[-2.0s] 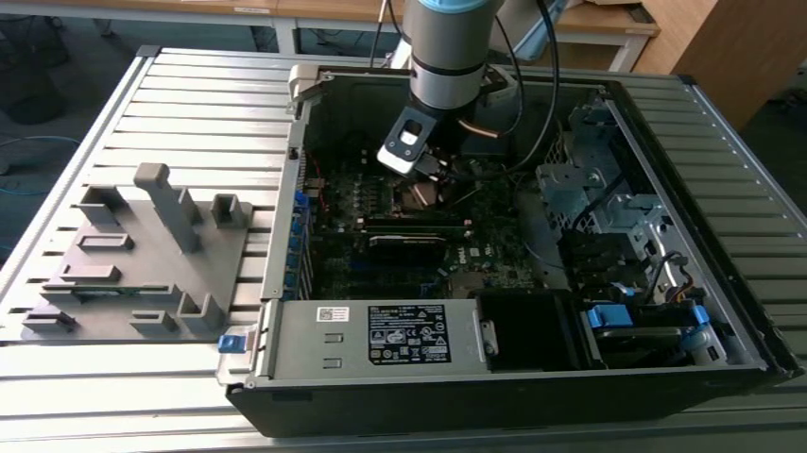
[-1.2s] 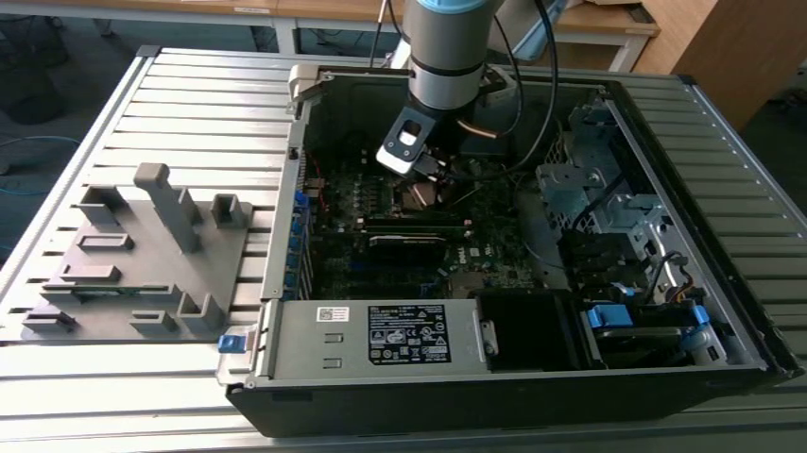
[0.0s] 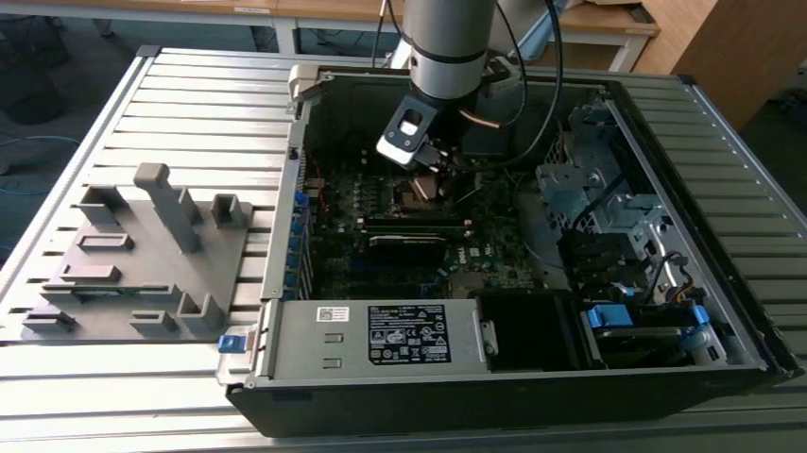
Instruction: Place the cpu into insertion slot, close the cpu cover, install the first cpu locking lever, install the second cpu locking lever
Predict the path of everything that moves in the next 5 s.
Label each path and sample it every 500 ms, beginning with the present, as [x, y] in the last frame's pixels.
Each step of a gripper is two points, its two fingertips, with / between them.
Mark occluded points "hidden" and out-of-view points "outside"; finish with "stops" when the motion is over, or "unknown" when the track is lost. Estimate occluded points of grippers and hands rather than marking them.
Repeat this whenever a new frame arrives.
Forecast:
gripper: [443, 199]/[428, 178] [442, 200]/[429, 178] [441, 201]/[431, 178] [441, 202]/[432, 179] [439, 203]/[433, 179] [437, 201]/[432, 178] [435, 199]/[430, 176] [433, 200]/[429, 177] [430, 201]/[427, 178] stops

